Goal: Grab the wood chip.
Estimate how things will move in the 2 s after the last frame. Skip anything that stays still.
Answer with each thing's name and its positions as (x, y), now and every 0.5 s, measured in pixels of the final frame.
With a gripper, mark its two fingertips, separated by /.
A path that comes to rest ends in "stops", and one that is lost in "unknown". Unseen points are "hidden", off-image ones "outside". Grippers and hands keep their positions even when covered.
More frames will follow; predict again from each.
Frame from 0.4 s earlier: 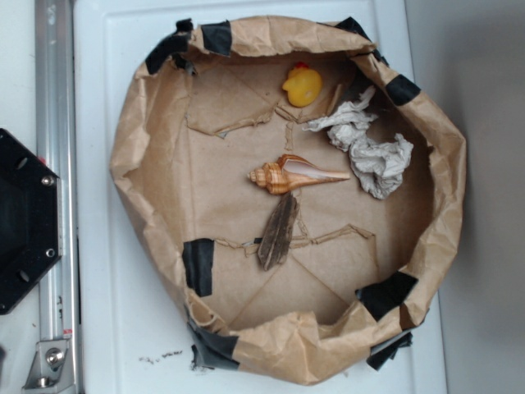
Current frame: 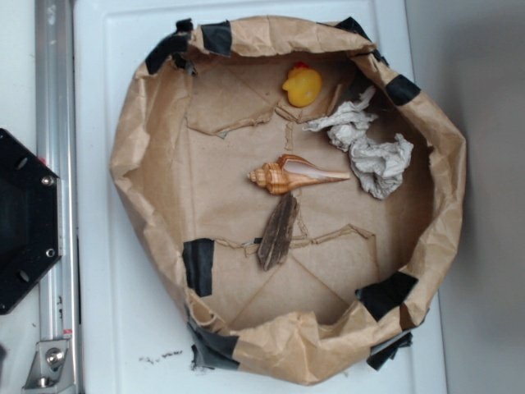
black robot gripper: outside (164, 215)/(226, 197) (240, 212)/(300, 190) (248, 228)/(306, 215) (253, 236)/(306, 232)

